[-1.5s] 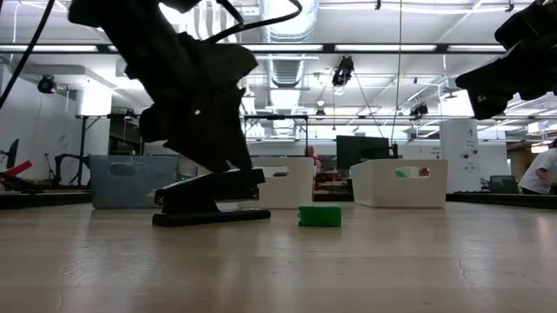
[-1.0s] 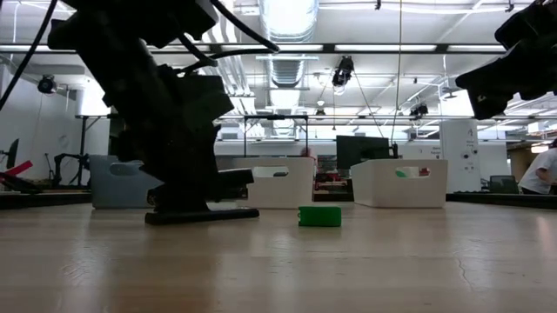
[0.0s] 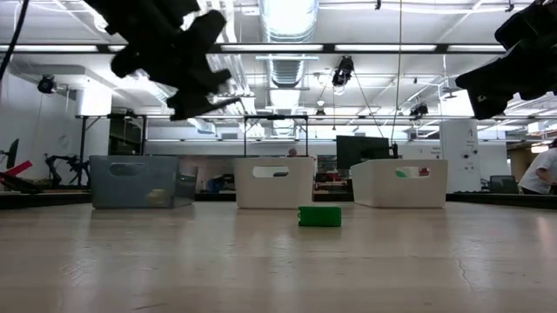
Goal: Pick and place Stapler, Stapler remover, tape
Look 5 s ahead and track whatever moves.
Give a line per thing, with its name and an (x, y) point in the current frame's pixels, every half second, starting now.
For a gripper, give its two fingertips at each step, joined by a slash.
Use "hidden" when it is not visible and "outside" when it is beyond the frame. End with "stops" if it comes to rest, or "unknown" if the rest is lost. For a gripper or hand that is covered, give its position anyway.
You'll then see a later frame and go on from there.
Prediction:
black stapler: (201, 96) (174, 124) (147, 152) (134, 171) (135, 181) stops
green tape roll: (319, 217) (319, 217) (319, 217) (319, 217) (319, 217) (319, 217) (319, 217) (319, 217) (318, 217) (316, 217) (307, 208)
robot's left gripper: (207, 91)/(218, 89) (169, 121)/(180, 124) (141, 161)/(152, 164) (136, 171)/(148, 174) (150, 158)/(167, 163) (229, 97)/(239, 96) (295, 114)/(302, 108) (334, 177)/(346, 184) (321, 219)/(333, 230) (322, 221)/(332, 226) (319, 214)/(323, 217)

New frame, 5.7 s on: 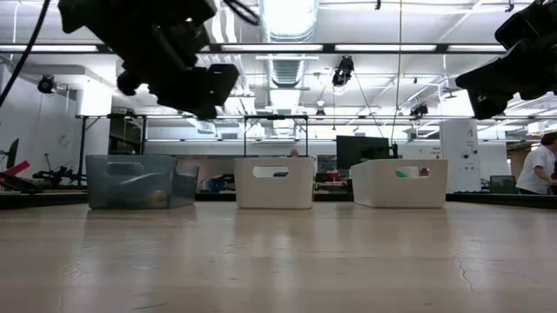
black stapler: (136, 184) (136, 184) (142, 179) (148, 184) stops
translucent gray bin: (142, 182) (142, 182) (148, 179) (153, 182) stops
robot's left gripper: (211, 110)/(217, 111) (176, 155)/(182, 156) (173, 163)/(184, 164) (174, 157)/(190, 159) (212, 142)/(221, 142) (246, 89)/(246, 89) (182, 74)/(181, 73) (158, 93)/(156, 92) (155, 111)/(154, 110) stops

